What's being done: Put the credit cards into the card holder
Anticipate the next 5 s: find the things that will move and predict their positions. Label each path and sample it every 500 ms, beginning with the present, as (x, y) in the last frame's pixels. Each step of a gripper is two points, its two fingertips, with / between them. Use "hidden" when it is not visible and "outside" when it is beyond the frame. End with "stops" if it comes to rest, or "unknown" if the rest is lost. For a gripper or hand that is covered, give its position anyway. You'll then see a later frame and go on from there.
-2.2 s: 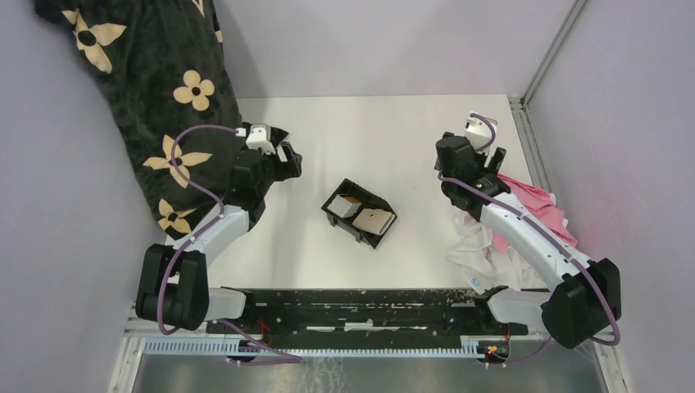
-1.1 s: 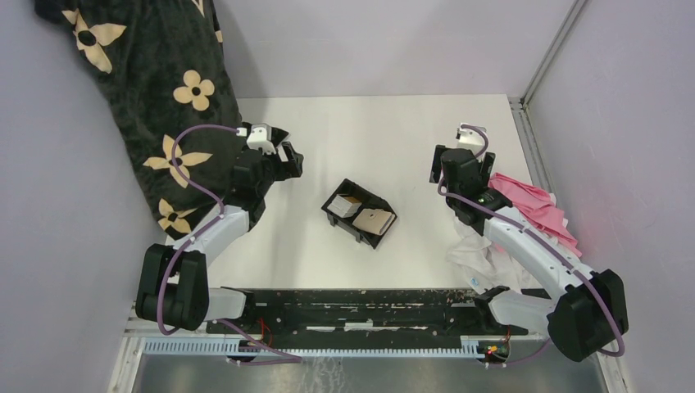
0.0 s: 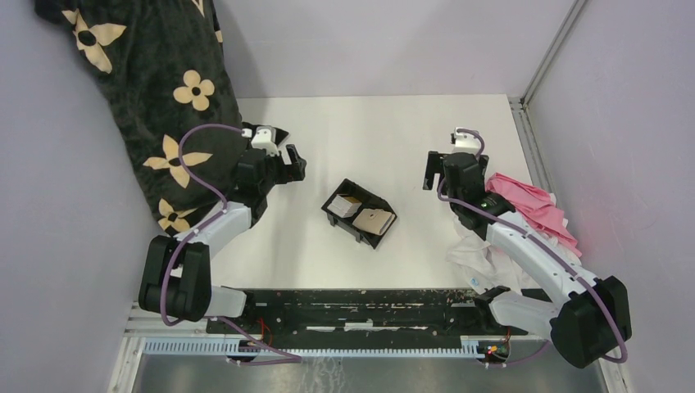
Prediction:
robot's left gripper: (279, 163)/(304, 162) (289, 164)/(314, 165) (304, 171)/(328, 176) (306, 172)/(329, 177) (306, 172)/(330, 178) (307, 172)/(330, 178) (303, 173)/(327, 176) (299, 196)/(318, 190) (318, 222)/(325, 221) (329, 235)/(335, 234) (335, 229)/(342, 228)
robot's right gripper: (432, 172)/(464, 174) (418, 188)/(447, 193) (391, 201)/(415, 209) (379, 209)/(403, 218) (374, 214)/(397, 223) (373, 215)/(390, 223) (374, 217)/(382, 221) (377, 219)/(379, 220) (376, 212)/(378, 213) stops

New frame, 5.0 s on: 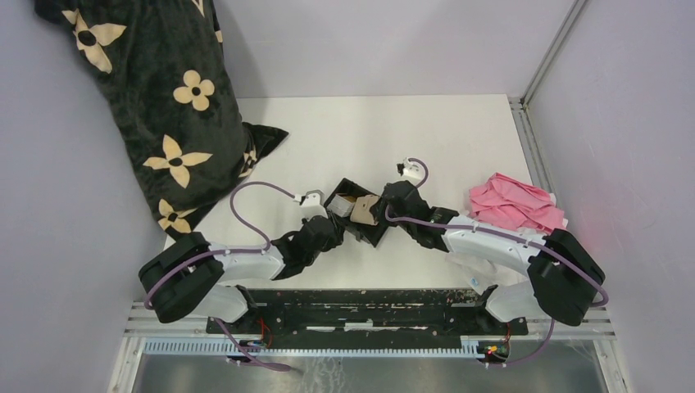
black plastic card bin: (359, 213) (361, 203) (361, 192) (364, 183) stops
tan card holder: (367, 210) (367, 204) (367, 193) (369, 185) (371, 180) (373, 190) (369, 195) (363, 192) (359, 193) (354, 194) (349, 196)
orange credit card: (352, 201) (352, 192) (354, 180) (359, 169) stops
robot's left gripper: (336, 228)/(343, 227) (337, 217)/(344, 216) (334, 199)/(340, 197) (334, 182)/(340, 180) (329, 180)/(337, 177) (326, 196)/(340, 193) (338, 212)/(349, 209) (341, 210)/(351, 207) (340, 204)/(350, 200) (339, 199)/(346, 195) (337, 195)/(339, 194)
robot's right gripper: (373, 208)/(375, 208) (369, 203)/(371, 203) (368, 189)/(370, 190) (370, 182)/(372, 182) (375, 178)/(377, 179) (386, 191)/(387, 192) (377, 196)/(378, 197) (371, 193)/(372, 193) (368, 196)/(369, 197) (362, 197)/(362, 198) (356, 201)/(357, 202)

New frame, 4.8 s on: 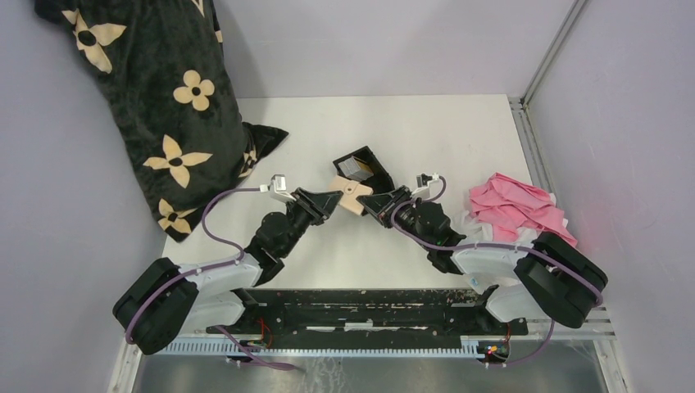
tan card holder: (351, 194) (346, 200) (343, 214) (347, 236) (350, 241) (351, 242) (351, 242) stops
robot's left gripper: (338, 194)/(342, 192) (334, 197)/(335, 196) (332, 210)/(333, 210) (338, 232)/(340, 231) stops
robot's right gripper: (358, 199)/(358, 200) (354, 206)/(358, 211) (370, 219)/(383, 223) (357, 230)/(375, 226) (351, 239)/(368, 231) (348, 240)/(364, 232) (348, 238)/(364, 229) (349, 234)/(363, 224) (348, 233)/(357, 225) stops

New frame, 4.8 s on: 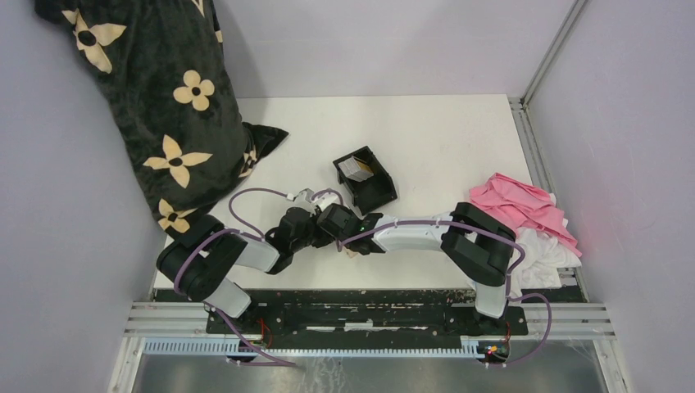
tan card holder: (350, 237) (351, 236) (352, 235) (356, 234) (361, 233) (364, 233) stops
robot's left gripper: (343, 232)/(344, 231) (343, 230)/(344, 229) (344, 228)/(345, 227) (334, 226)/(344, 222) (328, 224)/(339, 220) (329, 230)/(334, 228) (330, 229)/(335, 227) (332, 230)/(336, 229) (335, 225)/(338, 224) (340, 207)/(343, 206) (339, 197)/(342, 195)
robot's right gripper: (350, 230)/(353, 227) (353, 226)/(355, 225) (359, 223)/(359, 223) (381, 224)/(382, 224) (390, 228)/(390, 228) (391, 230)/(396, 229) (394, 230)/(405, 228) (397, 228)/(409, 226) (392, 216)/(404, 213) (373, 189)/(389, 184) (360, 165)/(376, 158)

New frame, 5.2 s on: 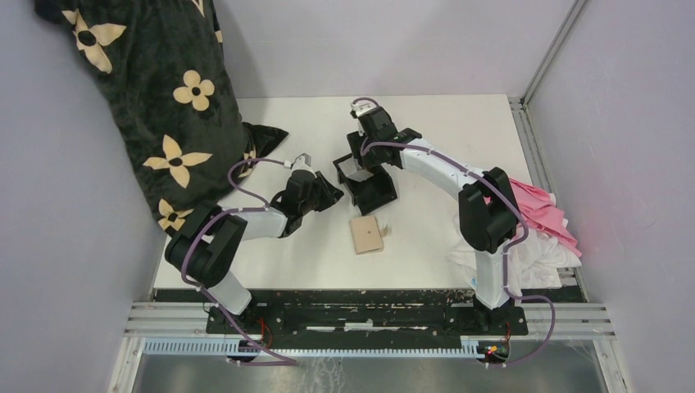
orange credit card: (362, 166) (362, 166) (362, 166) (362, 165) (362, 164) (362, 164) (363, 163) (365, 162) (373, 172) (390, 198) (395, 236)
robot's left gripper: (339, 194)/(342, 193) (341, 194)/(344, 192) (343, 192)/(346, 190) (344, 192)/(347, 190) (344, 190)/(347, 188) (344, 189)/(347, 188) (344, 189)/(347, 188) (344, 188)/(346, 186) (334, 185)/(339, 182) (344, 192)/(352, 192) (363, 215)/(369, 222)
robot's right gripper: (358, 162)/(374, 157) (352, 160)/(367, 156) (350, 161)/(362, 159) (349, 160)/(357, 159) (350, 160)/(357, 159) (350, 160)/(356, 159) (353, 157)/(356, 157) (362, 156)/(362, 156) (375, 160)/(375, 160) (395, 189)/(395, 189) (404, 229)/(404, 229)

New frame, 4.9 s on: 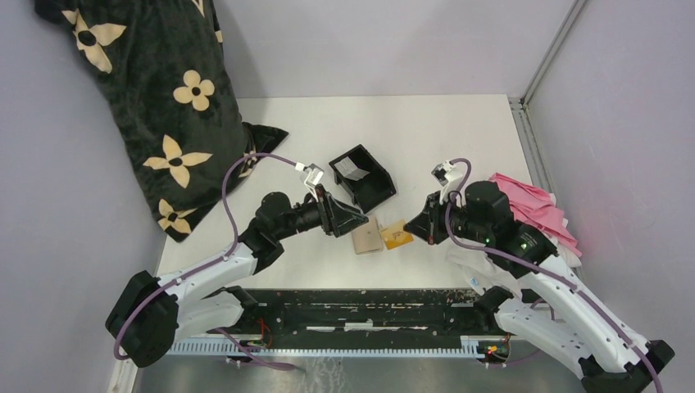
orange credit card: (396, 235) (388, 246) (381, 247) (378, 247) (373, 238) (368, 228) (364, 219) (367, 218) (370, 214) (372, 218) (373, 222)
robot's left gripper: (361, 212)/(368, 219) (374, 227)/(378, 235) (377, 236)/(380, 245) (380, 241)/(380, 241) (377, 231)/(377, 231) (365, 217)/(365, 217) (361, 214)/(361, 214) (364, 213)/(364, 213) (368, 208)/(368, 208) (356, 214)/(360, 212) (344, 226)/(346, 225)
robot's right gripper: (404, 226)/(404, 226) (396, 236)/(396, 236) (389, 235)/(389, 235) (386, 234)/(386, 234) (384, 225)/(390, 223) (384, 215)/(394, 212) (378, 218)/(387, 216) (373, 217)/(380, 216) (370, 215)/(372, 215) (373, 220)/(373, 220) (374, 222)/(374, 222)

